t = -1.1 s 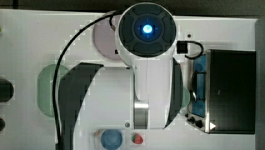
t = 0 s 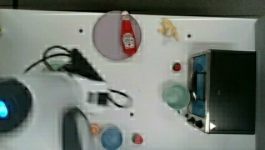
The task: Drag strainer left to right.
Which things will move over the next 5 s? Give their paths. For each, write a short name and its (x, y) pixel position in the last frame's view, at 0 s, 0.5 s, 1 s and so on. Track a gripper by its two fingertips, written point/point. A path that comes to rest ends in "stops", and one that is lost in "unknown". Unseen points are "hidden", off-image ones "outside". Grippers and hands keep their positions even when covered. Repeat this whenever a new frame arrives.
green oval strainer: (57, 90) (57, 90) (61, 88) (65, 87) (68, 85) (82, 88) (105, 86) (128, 85) (144, 88) (148, 89) (146, 89)
gripper: (99, 98)/(81, 76) (57, 111)/(49, 92) (53, 107)/(50, 89) (71, 98)/(71, 82) (81, 95)/(82, 79) (95, 99)/(96, 82) (116, 96)/(118, 80) (139, 95)/(141, 79) (153, 99)/(155, 82) (155, 98)/(155, 81) (150, 96)/(140, 77)

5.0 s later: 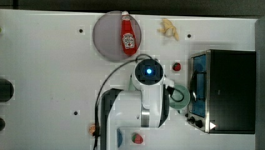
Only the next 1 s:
gripper: (149, 97)/(141, 79) (160, 95)/(140, 72) (178, 105)/(155, 80)

